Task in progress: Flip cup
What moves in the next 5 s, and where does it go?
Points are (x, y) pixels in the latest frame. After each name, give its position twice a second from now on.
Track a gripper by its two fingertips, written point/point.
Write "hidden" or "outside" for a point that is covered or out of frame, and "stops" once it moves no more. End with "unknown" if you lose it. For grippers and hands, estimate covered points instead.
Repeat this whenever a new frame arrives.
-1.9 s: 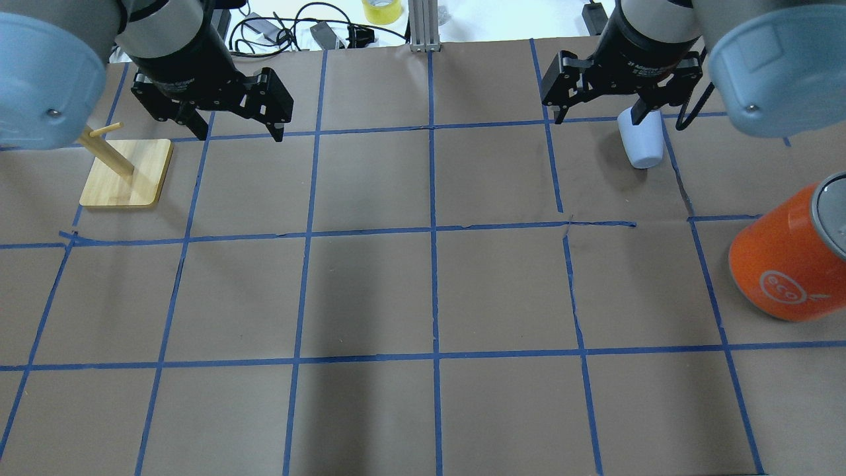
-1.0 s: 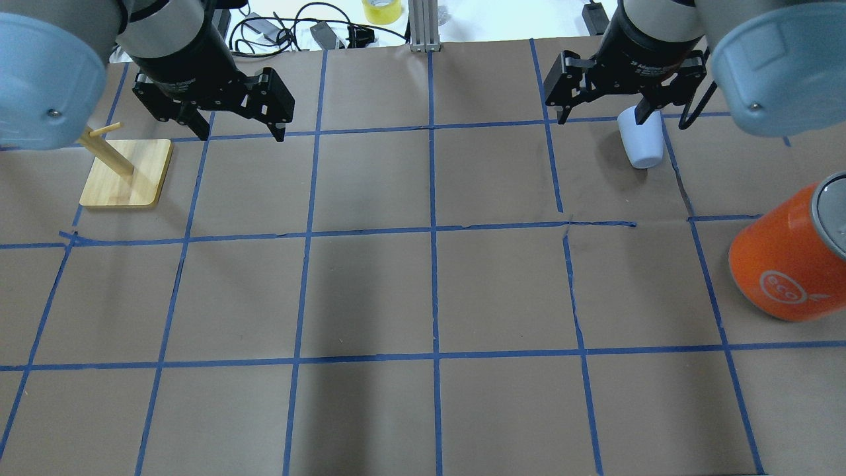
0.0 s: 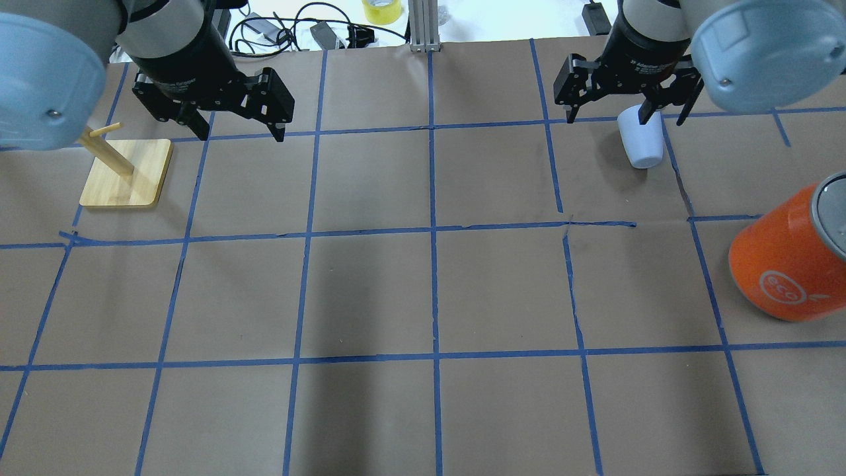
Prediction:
pale blue cup: (641, 138) (641, 138) (641, 138) (641, 138) (641, 138) (619, 138) (541, 141) (481, 145) (447, 168) (419, 192) (410, 200)
robot's right gripper: (574, 116)/(640, 118) (633, 102)/(692, 108) (641, 124)/(689, 127) (623, 127)/(667, 132) (620, 133)/(661, 137) (615, 130)/(651, 130) (531, 132)/(563, 116) (460, 167)/(477, 136) (424, 201)/(421, 165) (417, 209)/(411, 174) (412, 217)/(409, 182)

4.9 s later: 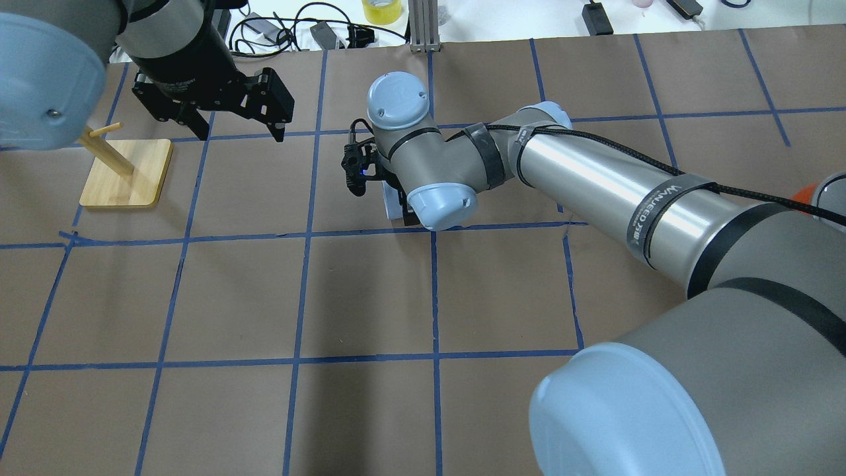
robot's left gripper: (210, 135)/(278, 136) (210, 135)/(278, 136) (210, 135)/(278, 135) (208, 135)/(277, 135) (216, 136)/(284, 133) (246, 163)/(302, 148) (299, 177)/(340, 155) (332, 182)/(364, 158) (362, 192)/(387, 163) (372, 204)/(394, 174) (380, 196)/(400, 167)
robot's right gripper: (413, 215)/(409, 180) (408, 223)/(407, 188) (406, 223)/(405, 182) (414, 211)/(414, 164) (446, 206)/(452, 148) (501, 182)/(525, 125) (580, 143)/(625, 96) (583, 125)/(653, 105) (584, 113)/(661, 112) (587, 120)/(665, 120) (589, 119)/(666, 120)

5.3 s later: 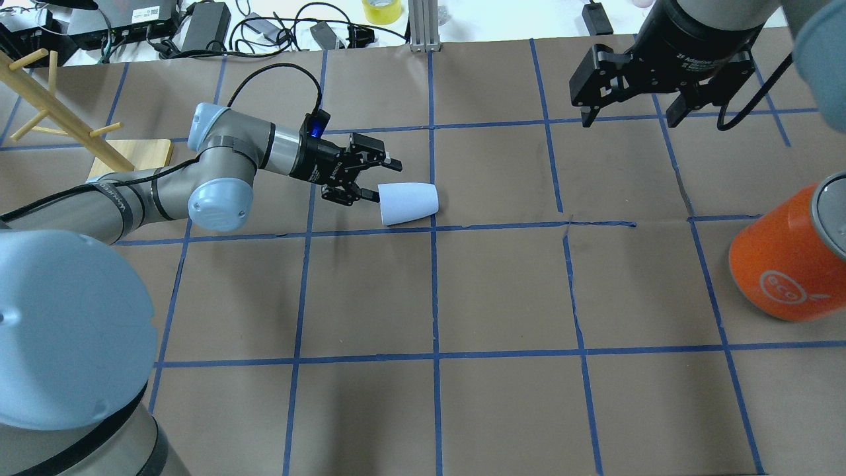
pale blue cup: (407, 202) (409, 199) (413, 194) (413, 180) (394, 161) (367, 146) (276, 149) (236, 138) (244, 139) (250, 141) (254, 143)
robot's left gripper: (385, 195)/(405, 166) (397, 193)/(414, 167) (406, 177)/(410, 169) (406, 164)/(407, 162) (393, 126)/(394, 124) (351, 131)/(353, 129) (289, 133)/(291, 133) (251, 129)/(253, 130) (257, 133)/(259, 133) (265, 134)/(267, 135) (262, 136)/(268, 138)

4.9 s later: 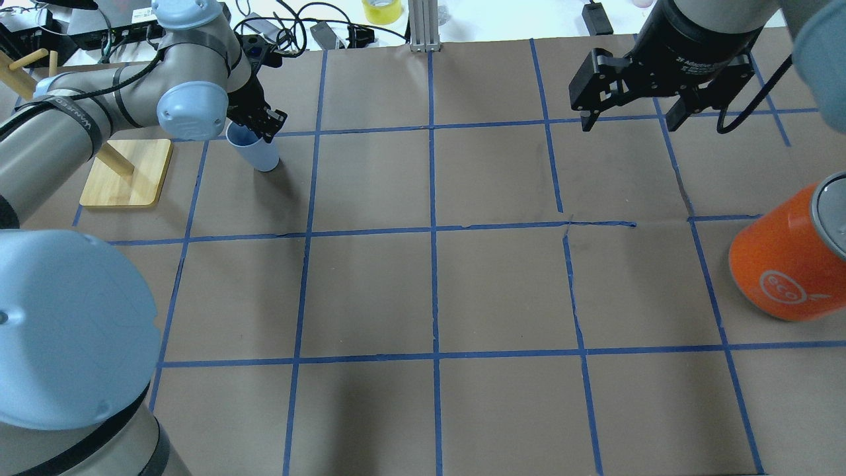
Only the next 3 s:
robot's left gripper: (265, 137)/(268, 138) (234, 125)/(265, 134) (228, 113)/(276, 123) (248, 128)/(313, 133) (208, 125)/(282, 127) (180, 135)/(256, 136) (176, 133)/(252, 137)
robot's right gripper: (588, 123)/(666, 124) (589, 124)/(666, 124) (589, 125)/(667, 125) (589, 126)/(667, 126) (590, 124)/(668, 123) (598, 115)/(677, 108) (599, 119)/(677, 111)

